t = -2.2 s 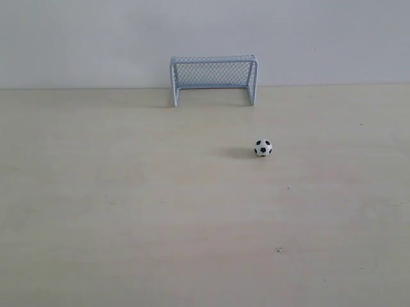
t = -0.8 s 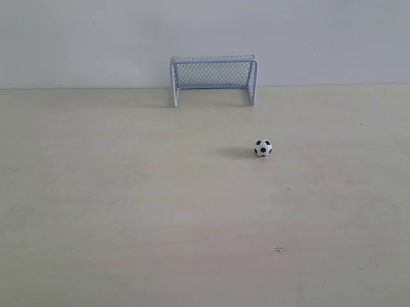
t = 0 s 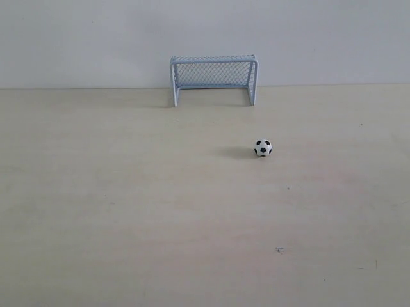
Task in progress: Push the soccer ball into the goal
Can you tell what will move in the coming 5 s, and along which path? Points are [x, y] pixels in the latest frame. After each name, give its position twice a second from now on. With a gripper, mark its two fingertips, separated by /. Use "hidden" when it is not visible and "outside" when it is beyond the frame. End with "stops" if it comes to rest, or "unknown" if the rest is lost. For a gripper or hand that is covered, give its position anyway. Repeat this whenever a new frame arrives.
robot's right gripper: outside outside outside outside outside outside outside [391, 58]/[391, 58] [347, 90]/[347, 90] [333, 128]/[333, 128] [314, 161]/[314, 161]

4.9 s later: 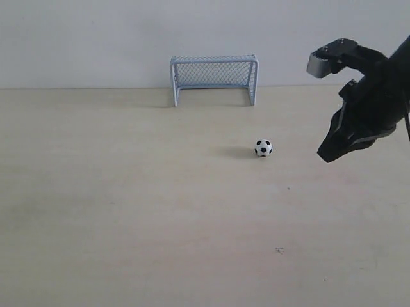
robot's right gripper: [323, 155]/[323, 155] [298, 175]/[298, 175] [296, 170]/[296, 170] [296, 170]/[296, 170] [289, 163]/[289, 163] [316, 136]/[316, 136] [313, 122]/[313, 122] [299, 120]/[299, 120] [293, 136]/[293, 136] [281, 147]/[281, 147] [279, 148]/[279, 148]

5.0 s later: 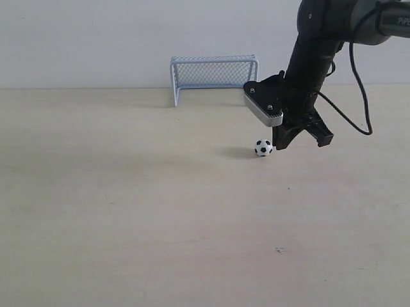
black and white soccer ball: [263, 148] [263, 148] [263, 148] [257, 141] [222, 112] [170, 113] [111, 148] hidden hidden hidden hidden
robot's right gripper: [279, 148]/[279, 148] [278, 160]/[278, 160] [276, 164]/[276, 164] [280, 165]/[280, 165] [254, 149]/[254, 149] [265, 139]/[265, 139] [275, 130]/[275, 130] [312, 121]/[312, 121] [356, 105]/[356, 105] [384, 93]/[384, 93] [391, 101]/[391, 101]

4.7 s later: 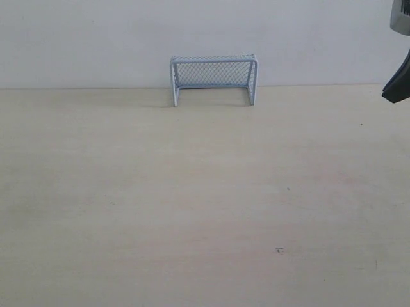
robot's right gripper: [389, 94]/[389, 94] [391, 103]/[391, 103] [390, 114]/[390, 114] [385, 110]/[385, 110] [391, 61]/[391, 61] outside outside outside outside outside outside

